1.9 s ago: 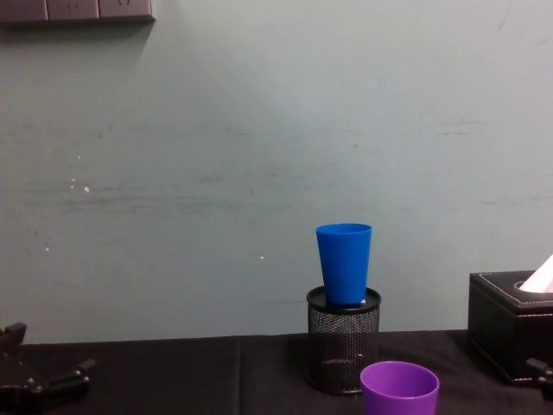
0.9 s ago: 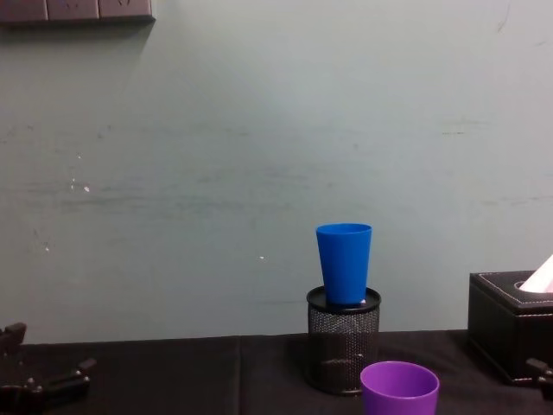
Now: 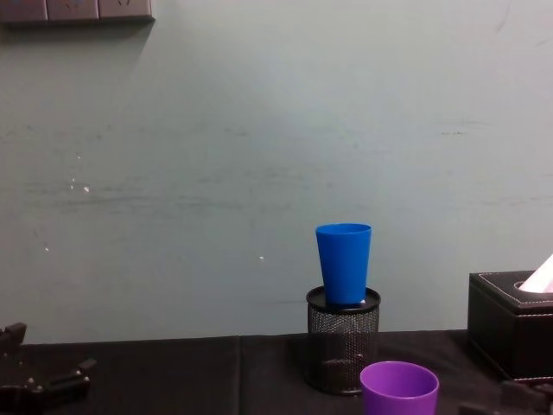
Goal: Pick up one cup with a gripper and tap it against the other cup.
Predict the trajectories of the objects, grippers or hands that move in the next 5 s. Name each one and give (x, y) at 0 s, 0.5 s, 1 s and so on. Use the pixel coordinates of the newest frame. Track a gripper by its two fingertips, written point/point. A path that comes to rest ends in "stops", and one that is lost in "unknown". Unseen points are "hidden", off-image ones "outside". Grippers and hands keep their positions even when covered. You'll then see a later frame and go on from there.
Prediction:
purple plastic cup: (400, 410) (400, 410) (400, 410) (401, 410) (401, 410) (405, 364) (402, 334) stops
right gripper: (462, 413)/(506, 391) (402, 410)/(448, 385) (389, 407)/(435, 383) (375, 405)/(422, 382) (362, 402)/(410, 380) (367, 345)/(412, 329) (364, 308)/(408, 297) stops

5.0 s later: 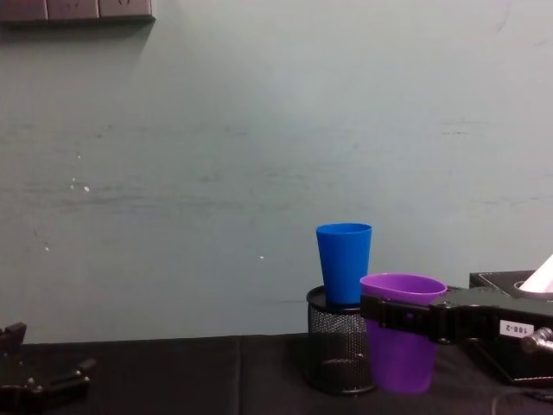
purple plastic cup: (403, 332) (403, 332) (403, 332) (403, 332) (403, 332) (403, 332) (403, 332) (403, 332) (385, 315) (368, 297) (362, 287)
right gripper: (364, 306)/(409, 295) (364, 306)/(409, 295) (364, 306)/(409, 295) (364, 306)/(409, 295) (364, 306)/(409, 295) (364, 306)/(409, 295) (364, 306)/(409, 295) (364, 306)/(409, 295) (349, 291)/(390, 281) (334, 277)/(371, 268) (328, 266)/(362, 260)

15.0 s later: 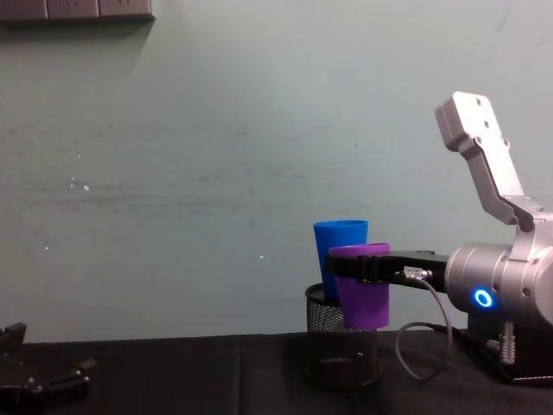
purple plastic cup: (362, 284) (362, 284) (362, 284) (362, 284) (378, 316) (393, 354) (398, 382) (404, 410) stops
right gripper: (328, 265)/(362, 259) (328, 265)/(362, 259) (328, 265)/(362, 259) (328, 264)/(362, 258) (340, 294)/(385, 284) (350, 326)/(406, 312) (353, 345)/(416, 329) (355, 365)/(426, 346) (451, 333)/(505, 317) (506, 328)/(551, 311) (501, 349)/(551, 328)

